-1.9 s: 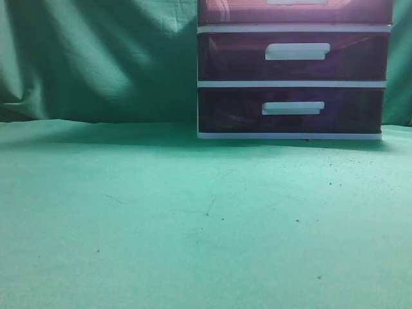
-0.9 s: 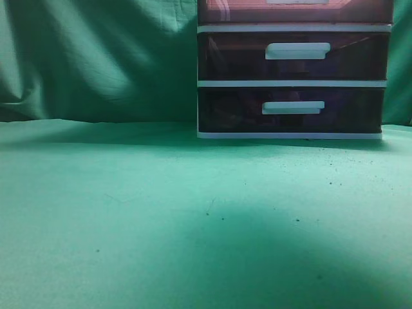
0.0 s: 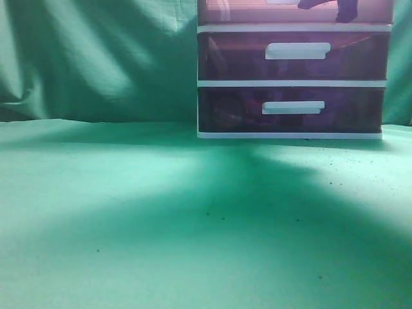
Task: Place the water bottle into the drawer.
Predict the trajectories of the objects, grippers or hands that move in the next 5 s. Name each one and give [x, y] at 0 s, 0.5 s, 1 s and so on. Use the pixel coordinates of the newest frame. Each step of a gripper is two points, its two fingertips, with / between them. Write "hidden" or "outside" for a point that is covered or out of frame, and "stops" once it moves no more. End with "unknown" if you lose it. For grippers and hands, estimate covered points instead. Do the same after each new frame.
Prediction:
translucent purple drawer: [295, 10] [298, 9] [303, 8] [307, 7] [307, 8] [306, 9] stops
clear water bottle: hidden hidden hidden hidden hidden hidden hidden hidden hidden [231, 6] [271, 7]
black gripper: [299, 6]/[342, 21] [309, 2]/[346, 16] [329, 0]/[363, 7] outside outside outside outside [347, 0]/[405, 6] stops

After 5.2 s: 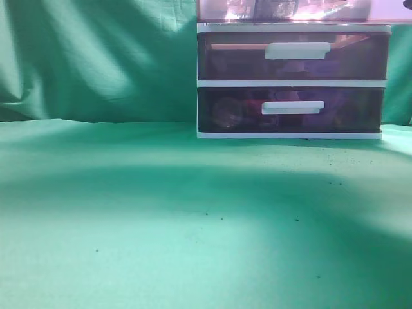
translucent purple drawer: [304, 10] [302, 8] [297, 10] [294, 10] stops
clear water bottle: [293, 8] [283, 5] [283, 8] stops
black gripper: [344, 0]/[407, 6] outside outside [296, 0]/[327, 19] [296, 1]/[323, 17] outside outside outside outside outside outside

